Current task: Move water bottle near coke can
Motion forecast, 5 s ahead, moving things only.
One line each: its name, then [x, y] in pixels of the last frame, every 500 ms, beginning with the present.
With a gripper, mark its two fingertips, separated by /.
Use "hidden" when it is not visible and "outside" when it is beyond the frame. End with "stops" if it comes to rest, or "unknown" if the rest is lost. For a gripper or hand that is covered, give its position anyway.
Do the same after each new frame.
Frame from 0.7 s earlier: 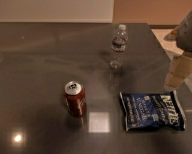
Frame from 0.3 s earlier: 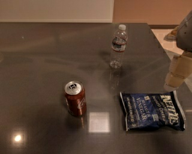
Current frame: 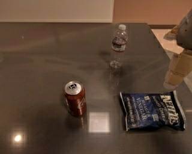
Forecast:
clear plastic water bottle: [119, 48] [119, 48] [119, 48] [119, 48] [119, 48] [119, 48] [118, 48] [118, 48] [118, 48] [113, 50] [109, 54]
robot gripper: [168, 87]/[165, 37] [158, 76]/[159, 33] [147, 67]/[152, 30] [138, 62]/[147, 31] [129, 59]/[140, 32] [124, 57]/[135, 32] [120, 54]/[130, 34] [117, 52]/[124, 37] [115, 49]/[118, 40] [111, 52]/[114, 43] [109, 57]/[109, 47]

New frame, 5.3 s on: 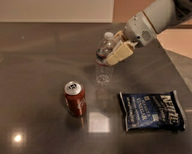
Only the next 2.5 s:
clear plastic water bottle: [106, 60] [99, 69] [94, 76] [91, 79] [90, 80] [89, 80]
robot gripper: [105, 63]/[105, 52] [100, 73]/[99, 61] [95, 80]/[93, 67] [92, 84]/[90, 71] [91, 86]/[89, 73] [91, 86]/[88, 73]

